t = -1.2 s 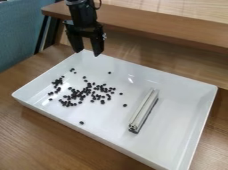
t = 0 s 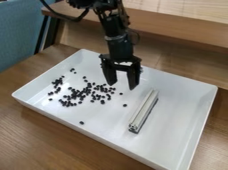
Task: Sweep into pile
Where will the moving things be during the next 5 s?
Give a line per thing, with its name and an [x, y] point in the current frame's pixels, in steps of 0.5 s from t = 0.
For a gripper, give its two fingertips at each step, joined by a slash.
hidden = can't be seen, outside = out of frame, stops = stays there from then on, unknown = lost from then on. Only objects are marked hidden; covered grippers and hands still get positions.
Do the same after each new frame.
silver aluminum bar: [144, 110] [144, 110] [144, 110] [145, 110] [146, 111] [145, 112] [133, 112] [121, 106] [111, 98] [90, 93] [68, 92]
small black beans: [81, 92] [81, 92] [81, 92] [81, 92] [81, 92] [81, 92] [81, 92] [80, 91] [78, 91] [71, 89] [61, 88]
black robot gripper: [112, 85]/[132, 89] [122, 93]/[144, 98] [133, 100]/[156, 107] [138, 105]/[159, 112] [140, 108]/[156, 113] [140, 110]/[151, 115] [128, 109]/[138, 115] [117, 104]/[127, 109] [107, 95]/[116, 101] [84, 92]/[95, 96] [63, 92]/[74, 95]

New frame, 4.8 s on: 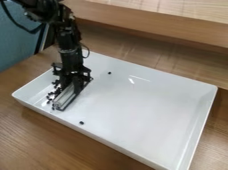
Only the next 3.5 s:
silver aluminum bar: [72, 92] [64, 92] [59, 88] [60, 87] [63, 88] stops
small black beans: [64, 88] [57, 88] [54, 86] stops
black robot gripper: [66, 92]/[77, 94] [59, 91]/[70, 94] [55, 86]/[66, 89] [52, 87]/[71, 92] [60, 80]/[79, 83] [63, 67]/[83, 71] [74, 56]/[94, 60] [90, 53]/[110, 57]

